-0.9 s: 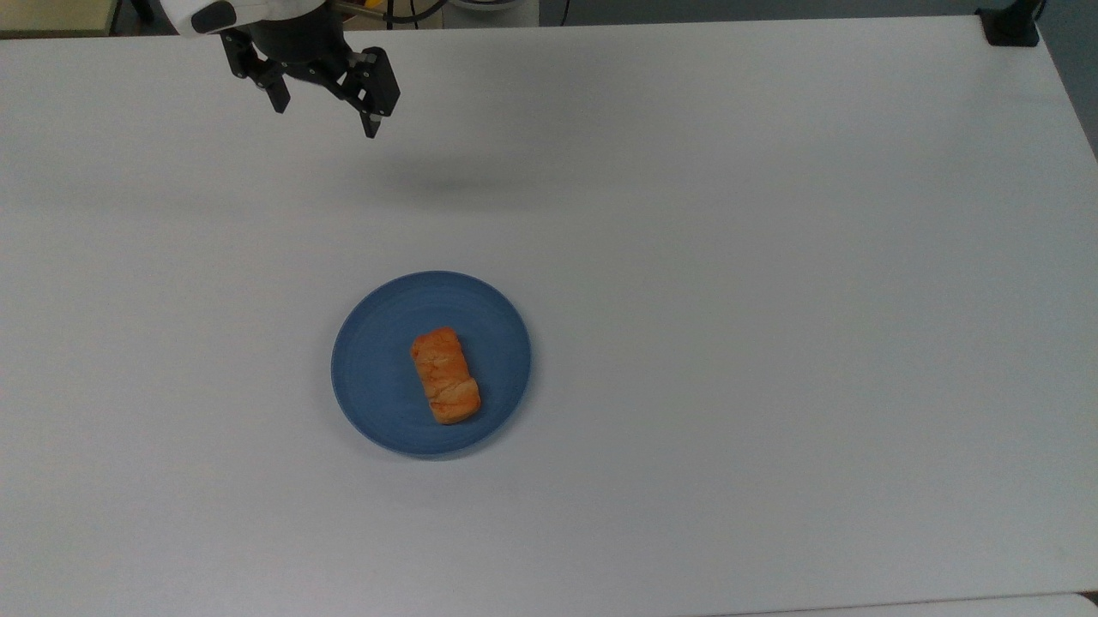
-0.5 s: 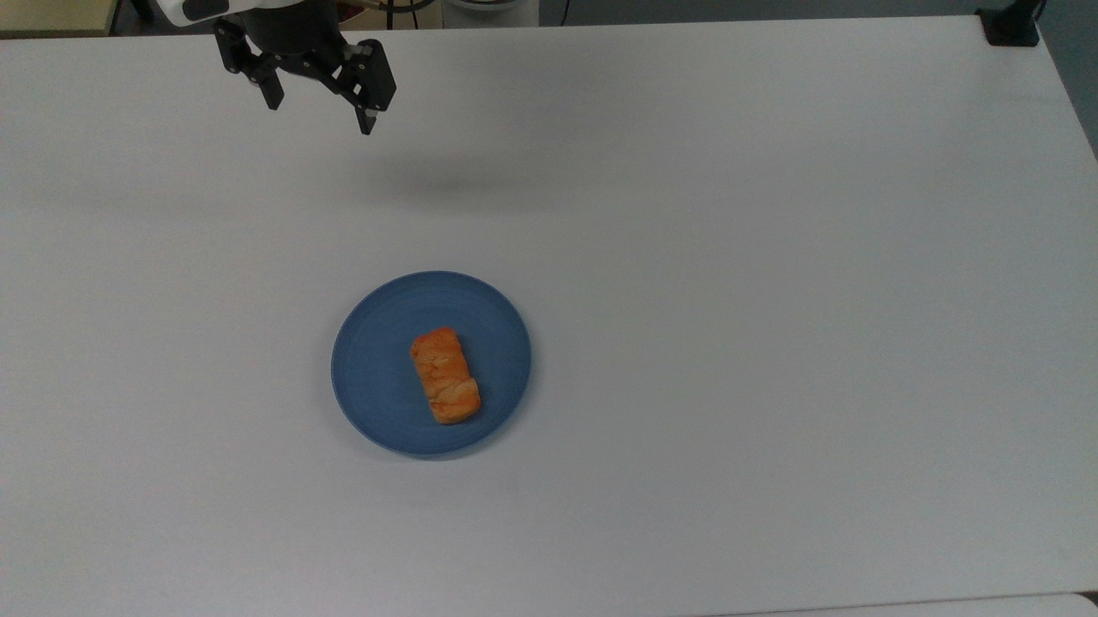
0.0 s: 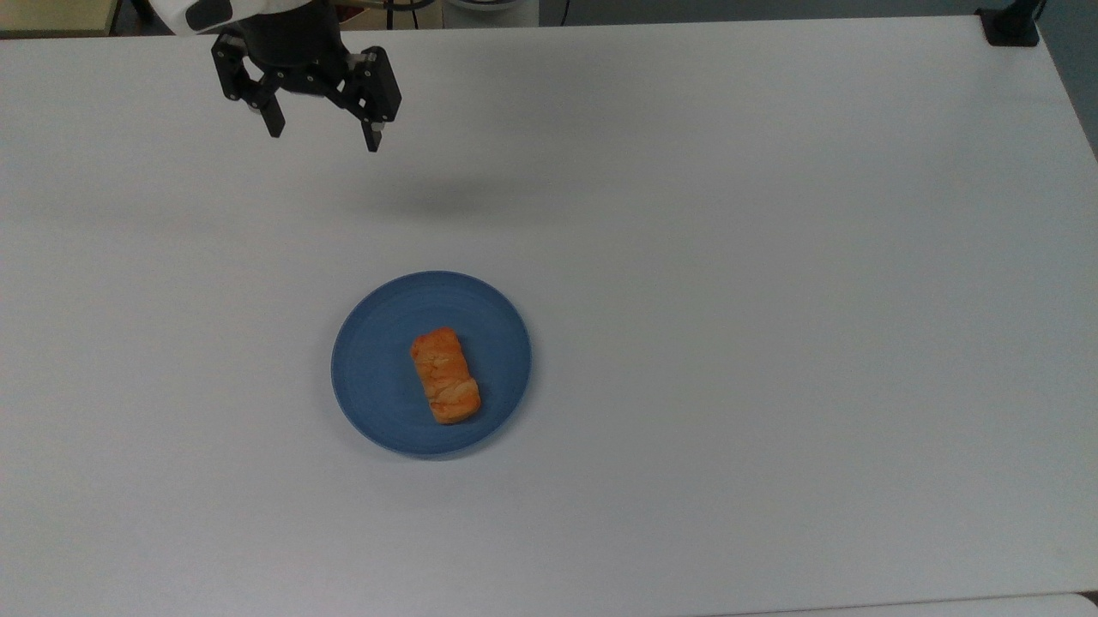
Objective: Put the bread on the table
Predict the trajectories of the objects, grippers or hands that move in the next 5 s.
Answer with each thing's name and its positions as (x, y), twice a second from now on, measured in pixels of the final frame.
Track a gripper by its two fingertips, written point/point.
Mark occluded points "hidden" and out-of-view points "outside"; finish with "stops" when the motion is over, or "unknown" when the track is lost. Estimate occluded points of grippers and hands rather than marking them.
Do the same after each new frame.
orange-brown bread: (446, 375) (446, 375) (446, 375) (446, 375) (446, 376) (445, 378) (446, 380) (434, 375) (402, 317) (389, 227) (407, 156)
gripper: (281, 134)/(369, 145) (323, 211)/(411, 212) (356, 308)/(442, 303) (396, 348)/(476, 340) (401, 368)/(478, 360) (420, 380)/(462, 375) (439, 381)/(450, 379) (430, 379)/(439, 378) (393, 313)/(404, 313) (368, 222)/(379, 222) (405, 148)/(416, 148)

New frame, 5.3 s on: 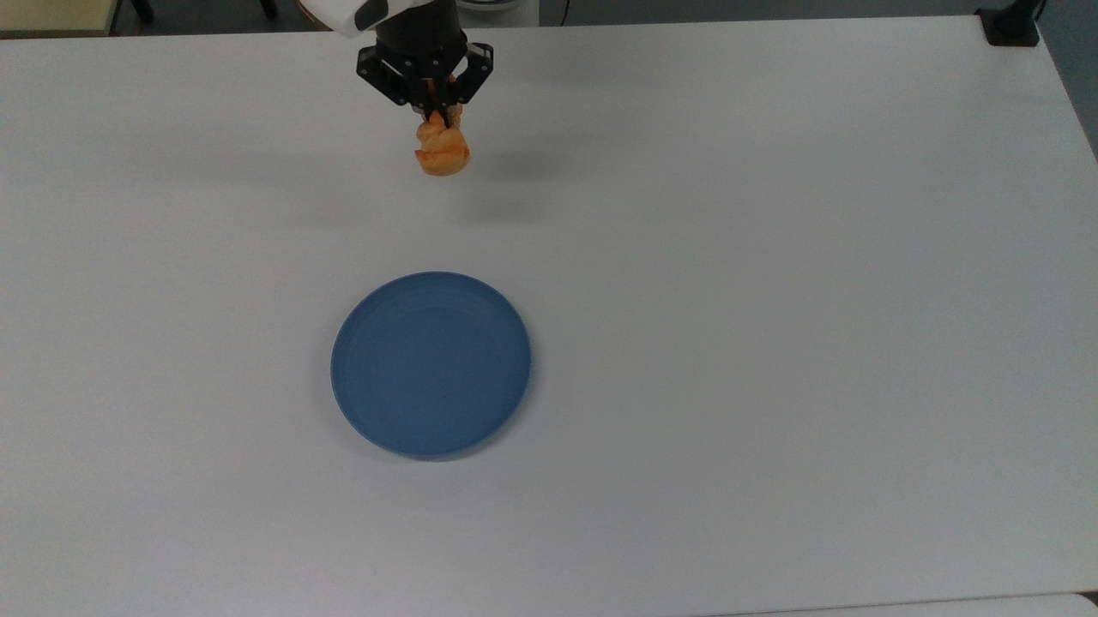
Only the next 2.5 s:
orange-brown bread: (439, 130) (469, 136) (469, 159) (463, 171) stops
gripper: (434, 127)/(444, 126) (465, 123)/(474, 123) (466, 148)/(474, 149) (458, 162)/(469, 163) (431, 158)/(479, 165) (418, 154)/(485, 163)

